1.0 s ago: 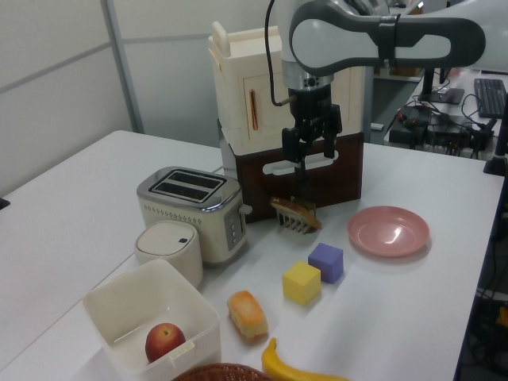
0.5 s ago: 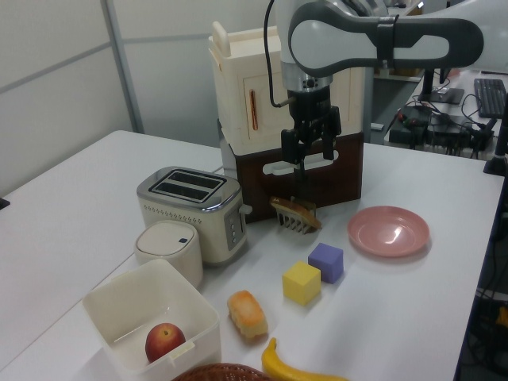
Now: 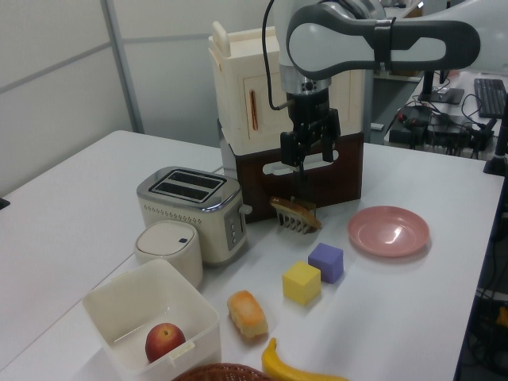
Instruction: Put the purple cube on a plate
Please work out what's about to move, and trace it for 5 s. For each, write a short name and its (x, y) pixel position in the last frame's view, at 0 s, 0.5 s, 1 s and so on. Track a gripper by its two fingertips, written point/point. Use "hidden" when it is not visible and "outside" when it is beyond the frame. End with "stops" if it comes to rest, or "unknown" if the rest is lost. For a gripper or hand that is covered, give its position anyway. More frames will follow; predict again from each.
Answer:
purple cube: (325, 263) (325, 263) (325, 263) (325, 263) (325, 263) (325, 263) (328, 255) (342, 230) (369, 224) (380, 226) (381, 226)
gripper: (327, 162)/(301, 180) (327, 164)/(300, 183) (336, 173)/(311, 192) (347, 196)/(324, 217) (352, 226)/(332, 249) (334, 245)/(315, 269) (328, 252)/(316, 268) (347, 219)/(334, 231) (378, 215)/(366, 226) (385, 210)/(367, 228) (364, 183)/(343, 200)

